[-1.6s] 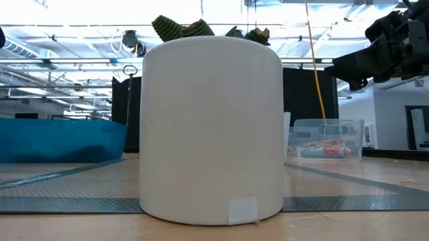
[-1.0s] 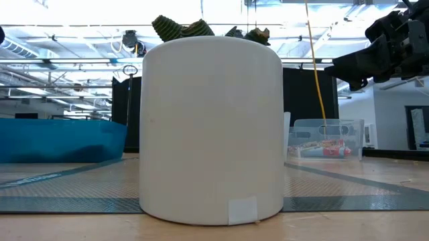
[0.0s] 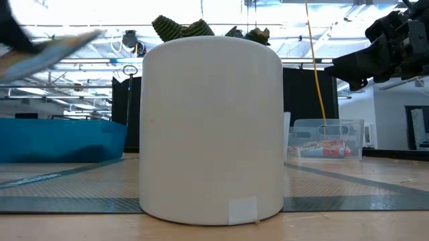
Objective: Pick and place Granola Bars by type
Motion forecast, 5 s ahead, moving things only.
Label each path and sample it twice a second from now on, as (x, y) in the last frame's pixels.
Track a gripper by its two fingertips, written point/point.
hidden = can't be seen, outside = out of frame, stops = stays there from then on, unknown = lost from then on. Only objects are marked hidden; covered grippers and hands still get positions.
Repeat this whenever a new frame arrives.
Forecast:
orange and blue granola bar: (43, 58) (99, 57) (133, 36) hidden hidden (131, 3) (154, 19) (141, 52) (114, 75) (80, 84) hidden
robot's left gripper: (36, 57)/(36, 57) (105, 38)/(105, 38) (134, 36)/(134, 36) outside outside outside (153, 11)/(153, 11) (144, 46)/(144, 46) (117, 72)/(117, 72) (81, 80)/(81, 80) (49, 125)/(49, 125)

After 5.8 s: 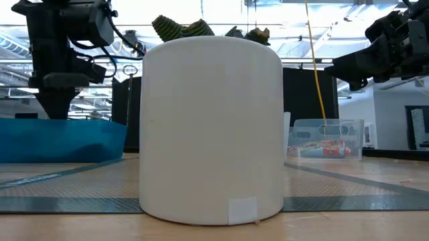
robot's left gripper: (60, 128)/(61, 129) (78, 115)/(80, 116) (133, 63)/(127, 55) (102, 58)/(79, 36) (19, 56)/outside outside outside outside outside outside outside

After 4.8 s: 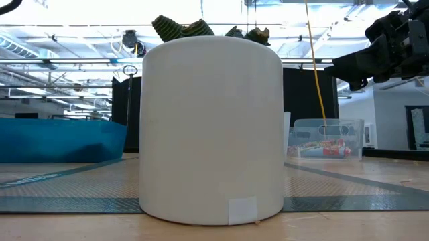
white and orange granola bar: hidden hidden hidden hidden hidden (13, 135) (66, 73) (114, 45) (113, 45) (100, 56) (100, 58)
robot's left gripper: outside outside outside outside outside outside (100, 44)/(100, 43) (128, 43)/(128, 43) (122, 30)/(122, 29) (109, 42)/(109, 42) (108, 44)/(108, 44)

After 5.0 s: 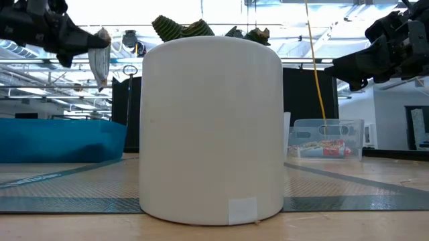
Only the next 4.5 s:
white and orange granola bar: (100, 58) (79, 108) (69, 128) hidden hidden hidden hidden hidden hidden hidden
robot's left gripper: (108, 44)/(108, 44) (94, 93)/(94, 92) (77, 123)/(77, 122) (82, 119)/(84, 114) (106, 81)/(108, 75) (115, 76)/(114, 71) (112, 80)/(109, 76) (109, 80)/(105, 77) (110, 78)/(105, 75) (111, 73)/(107, 70)

